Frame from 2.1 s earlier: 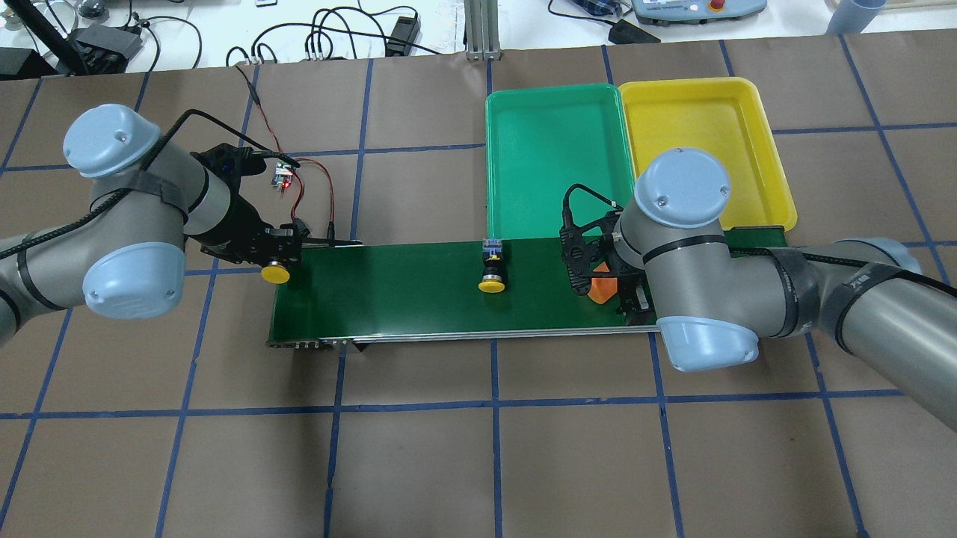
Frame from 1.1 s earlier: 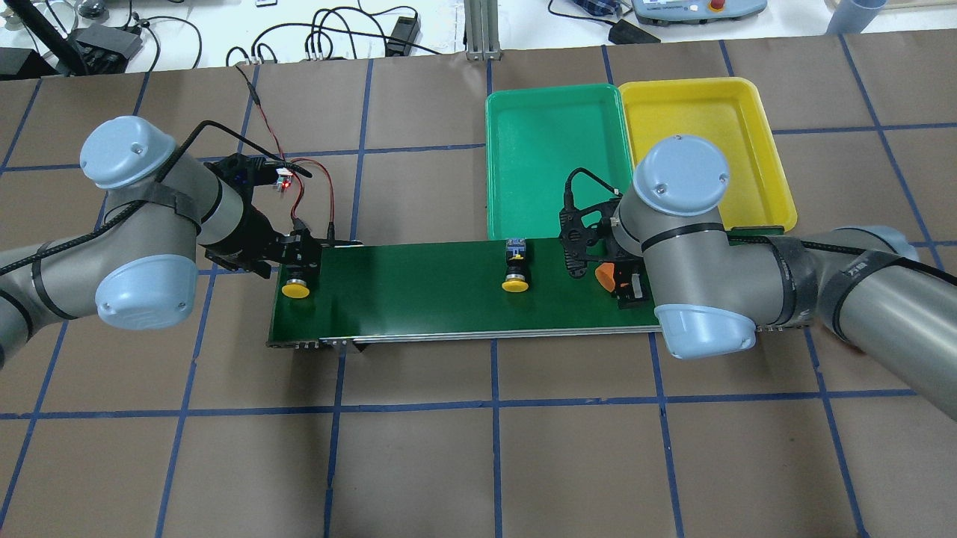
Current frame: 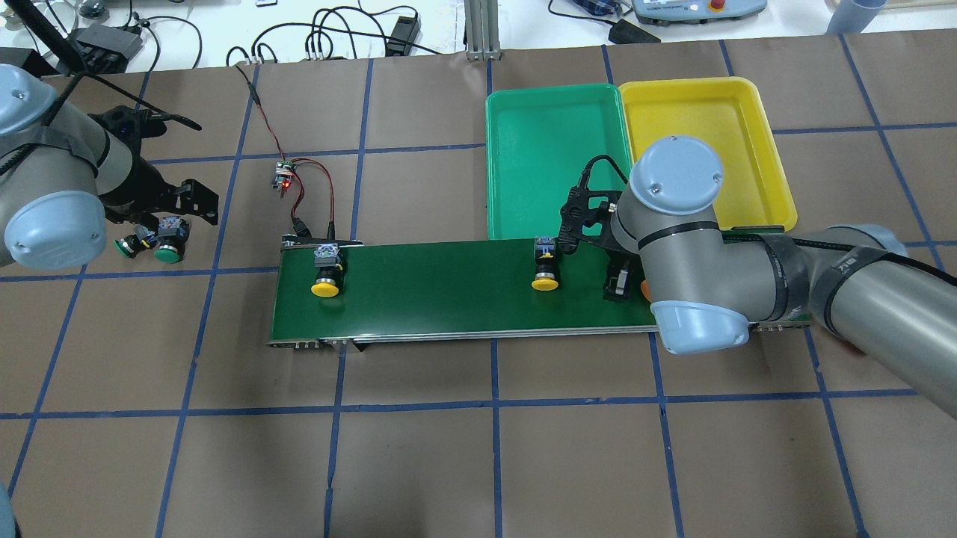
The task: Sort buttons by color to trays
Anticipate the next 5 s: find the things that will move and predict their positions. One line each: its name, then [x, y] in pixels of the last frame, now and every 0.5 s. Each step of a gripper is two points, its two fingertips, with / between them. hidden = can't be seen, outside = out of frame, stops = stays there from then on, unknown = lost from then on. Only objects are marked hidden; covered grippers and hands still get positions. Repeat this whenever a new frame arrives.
yellow push button: [546, 265] [559, 264] [572, 264] [585, 263] [598, 263] [605, 264] [615, 252] [656, 198] [703, 154] [707, 161] [698, 176]
yellow push button: [326, 271] [340, 270] [353, 270] [365, 269] [378, 269] [390, 269] [402, 267] [415, 267] [427, 267] [439, 266] [451, 266]
green push button: [170, 241] [171, 241] [174, 242] [176, 243] [172, 244] [162, 243] [164, 241] [179, 234] [209, 234] [252, 257] [291, 284]
plain orange cylinder: [665, 275] hidden hidden hidden hidden hidden hidden hidden [767, 263] [781, 262] [794, 262]
robot's left gripper: [161, 226]/[215, 220] [157, 221]/[207, 215] [151, 228]/[198, 227] [161, 241]/[198, 239] [166, 245]/[199, 244] [159, 242]/[202, 240] [158, 238]/[200, 237] [177, 236]/[193, 235] [210, 228]/[227, 227] [264, 263]/[282, 262] [291, 280]/[309, 279]
robot's right gripper: [609, 286]/[618, 246] [609, 289]/[621, 238] [598, 257]/[628, 211] [584, 245]/[632, 214] [564, 256]/[618, 243] [566, 272]/[617, 258] [591, 259]/[609, 253] [625, 200]/[644, 194] [686, 156]/[705, 147] [705, 154]/[735, 136] [696, 171]/[738, 146]

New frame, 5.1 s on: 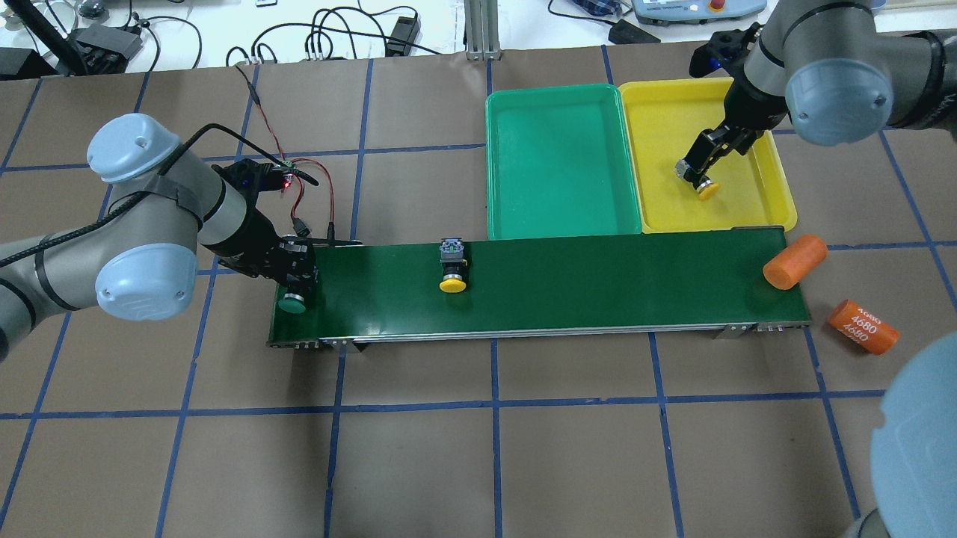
yellow push button: [453, 266] [464, 266] [477, 265] [489, 265] [501, 265] [513, 264] [525, 263] [536, 263] [548, 263] [559, 262] [572, 261]
green push button: [296, 287] [310, 287] [323, 285] [335, 285] [347, 284] [359, 284] [371, 284] [382, 284] [394, 284] [405, 282] [418, 282]
green push button: hidden hidden [139, 248] [139, 248] [139, 248] [138, 249] [136, 246] [146, 237] [215, 244] [271, 270] [293, 281]
plain orange cylinder: [796, 262] [841, 275] [877, 253] [882, 235] [887, 221] stops
robot's left gripper: [292, 281]/[311, 281] [266, 266]/[313, 264] [186, 211]/[240, 203] [144, 211]/[194, 207] [121, 221]/[166, 228] [122, 230]/[165, 238] [134, 242]/[154, 245] [144, 224]/[164, 226] [218, 239]/[239, 238] [270, 264]/[292, 263] [289, 276]/[313, 275]
robot's right gripper: [695, 175]/[737, 151] [691, 211]/[735, 186] [692, 214]/[738, 192] [696, 216]/[745, 196] [694, 215]/[751, 205] [690, 224]/[748, 218] [684, 239]/[741, 234] stops

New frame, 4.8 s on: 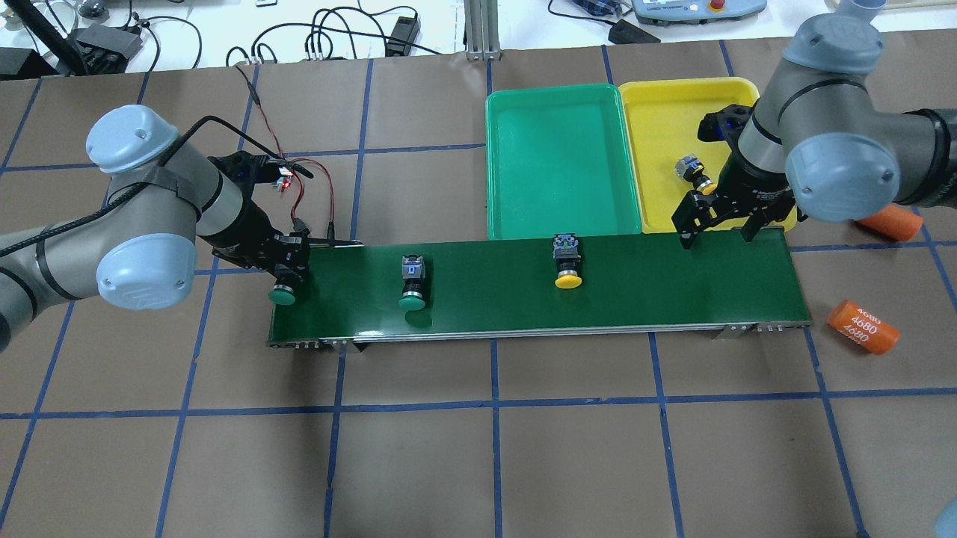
yellow push button: [567, 262] [579, 260] [591, 260] [604, 260] [616, 260] [630, 259] [643, 259] [656, 258] [669, 258] [682, 257] [696, 257]
green push button: [413, 282] [425, 282] [437, 282] [450, 281] [462, 281] [475, 280] [488, 280] [501, 279] [514, 279] [527, 279] [540, 278]
green push button: [286, 279] [303, 284] [315, 283] [329, 282] [341, 282] [353, 282] [366, 281] [378, 281] [391, 281] [404, 281] [416, 279]
robot's left gripper: [284, 273]/[306, 273] [273, 267]/[316, 266] [212, 239]/[273, 238] [156, 256]/[230, 251] [181, 272]/[258, 261] [201, 251]/[276, 242] [218, 249]/[291, 242] stops

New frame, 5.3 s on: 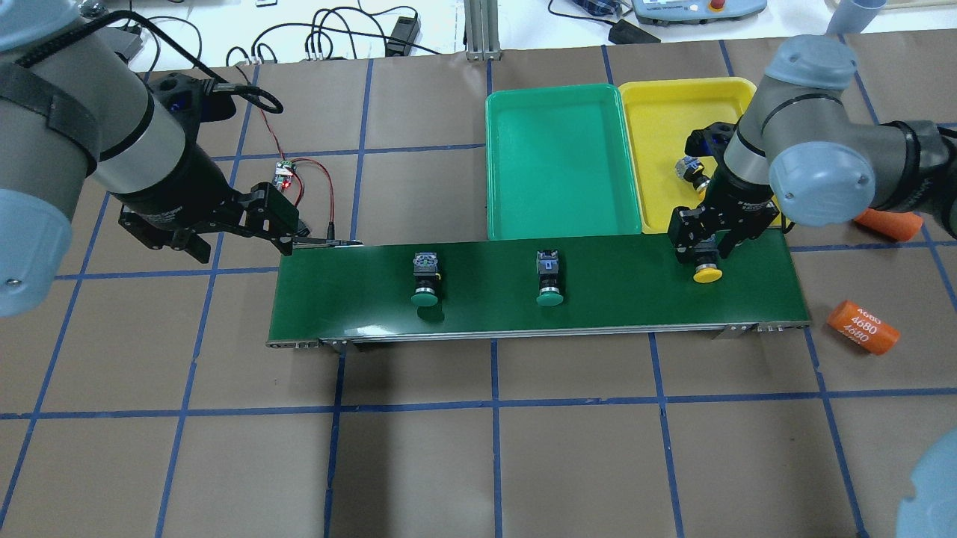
yellow push button: [704, 257] [695, 247] [669, 196] [653, 155] [662, 140] [670, 127] stops
green push button: [549, 278] [561, 278] [574, 277] [587, 276] [600, 276] [614, 275] [628, 274] [643, 274] [657, 273] [671, 273] [685, 272]
green push button: [425, 279] [437, 279] [450, 279] [463, 278] [476, 277] [490, 276] [504, 276] [518, 275] [532, 275] [546, 275] [560, 274]
robot's right gripper: [676, 256]/[725, 251] [687, 254]/[710, 251] [647, 206]/[669, 200] [651, 146]/[671, 136] [697, 117]/[718, 104] [704, 128]/[744, 105] [700, 157]/[741, 136] [690, 216]/[736, 202] [679, 234]/[726, 225] [668, 239]/[715, 234] [664, 250]/[711, 245]

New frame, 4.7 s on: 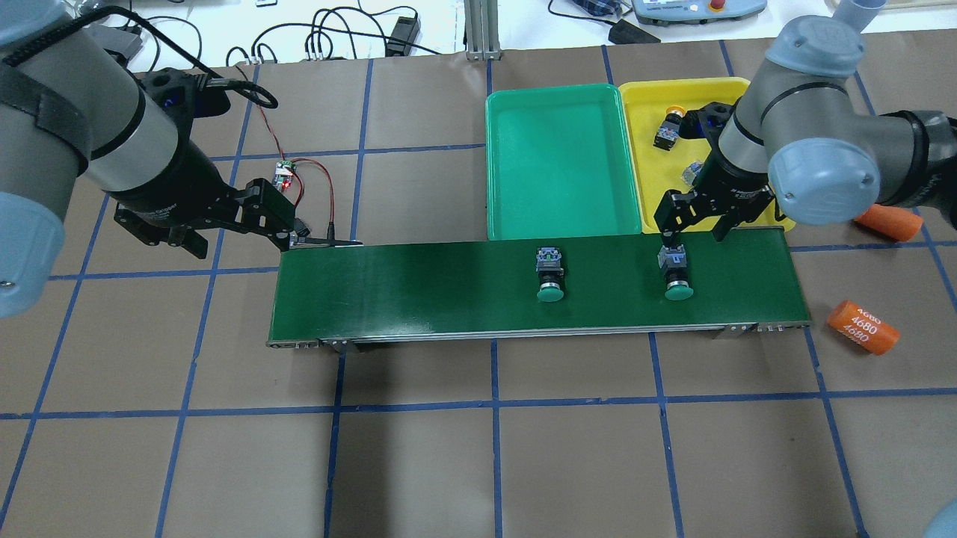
green push button: [676, 272] [690, 272] [701, 273] [703, 271] [655, 214] [615, 165] [596, 188] stops
green push button: [550, 275] [564, 274] [578, 273] [592, 272] [604, 272] [619, 271] [634, 271] [647, 270] [660, 269] [674, 271] [681, 278]
robot's right gripper: [666, 241]/[713, 236] [663, 258]/[709, 253] [672, 268]/[704, 265] [686, 267]/[706, 264] [645, 210]/[664, 206] [603, 161]/[622, 155] [601, 171]/[642, 157] [643, 199]/[684, 184] [675, 235]/[717, 223] [676, 241]/[718, 235] [671, 258]/[711, 253]

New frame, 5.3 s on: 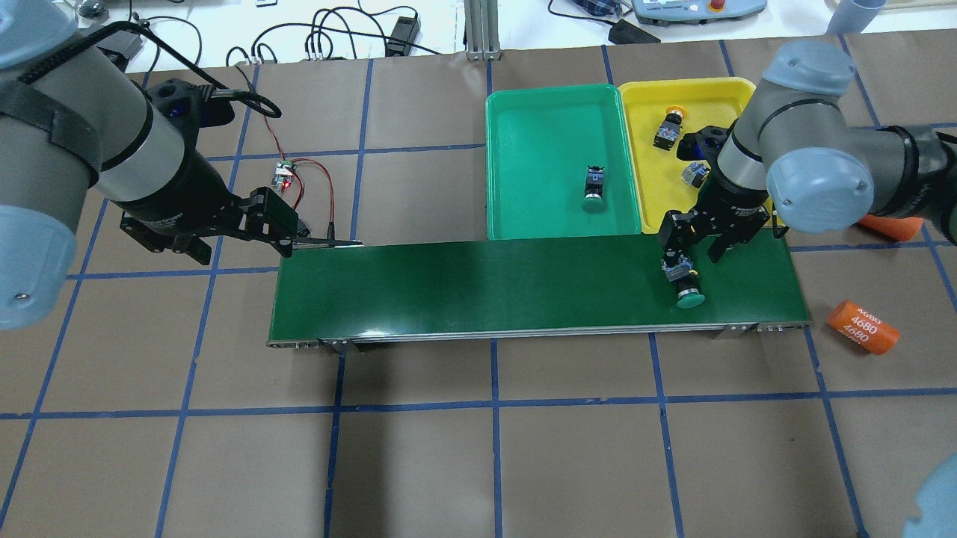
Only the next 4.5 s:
green push button: [595, 188] [595, 188] [595, 188] [595, 188] [590, 190] [579, 194] [567, 198] stops
green push button: [683, 281] [687, 282] [677, 260] [665, 235] [651, 219] [635, 215] [619, 211] [610, 209] stops
robot's right gripper: [669, 262]/[709, 258] [668, 270]/[708, 266] [674, 271]/[696, 269] [663, 246]/[682, 244] [617, 183]/[635, 181] [599, 157]/[618, 154] [595, 160]/[628, 154] [609, 167]/[645, 161] [620, 176]/[659, 169] [598, 161]/[641, 152]

